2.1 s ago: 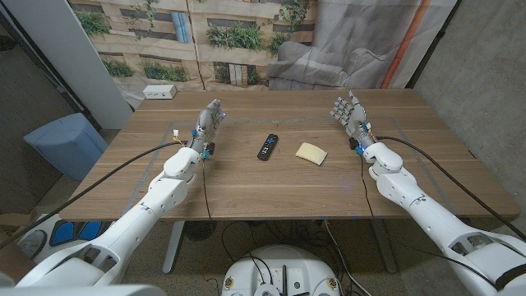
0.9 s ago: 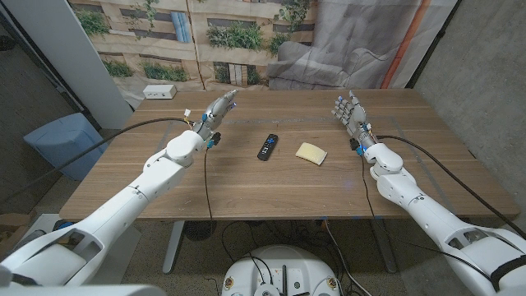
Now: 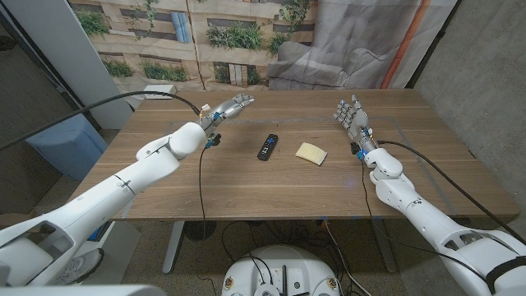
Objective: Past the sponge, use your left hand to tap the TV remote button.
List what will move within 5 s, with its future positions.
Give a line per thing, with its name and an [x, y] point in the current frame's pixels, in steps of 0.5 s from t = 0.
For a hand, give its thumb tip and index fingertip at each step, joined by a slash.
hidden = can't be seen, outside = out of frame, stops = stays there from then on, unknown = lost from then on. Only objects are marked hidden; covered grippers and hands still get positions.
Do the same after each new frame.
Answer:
left robot hand: [253, 100]/[245, 95] [263, 106]/[251, 98] [270, 113]/[256, 102] [276, 119]/[261, 106] [280, 123]/[265, 108] [282, 125]/[267, 110] [284, 127]/[269, 112] [286, 130]/[270, 115] [286, 134]/[271, 117] [286, 136]/[272, 120] [287, 137]/[273, 122]
right robot hand: [353, 95]/[342, 101] [354, 97]/[342, 102] [353, 98]/[341, 104] [353, 100]/[341, 106] [354, 101]/[342, 107] [355, 103]/[343, 108] stops

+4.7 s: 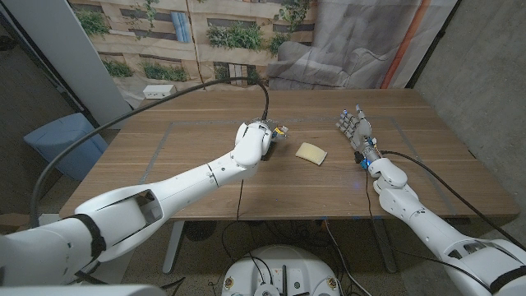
left robot hand: [287, 136]/[273, 121] [287, 138]/[274, 123] [285, 141]/[274, 123] [284, 142]/[273, 124] [283, 143]/[272, 125] [282, 144]/[271, 125] [282, 142]/[271, 124] [284, 136]/[270, 122] [281, 129]/[265, 116] [279, 122]/[260, 111] [275, 114]/[254, 106]

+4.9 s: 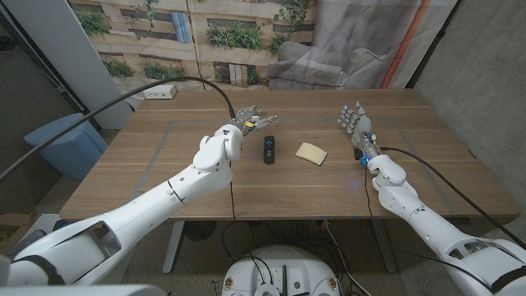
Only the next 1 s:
left robot hand: [277, 116]/[256, 107] [268, 108]/[248, 103] [257, 104]/[244, 101]

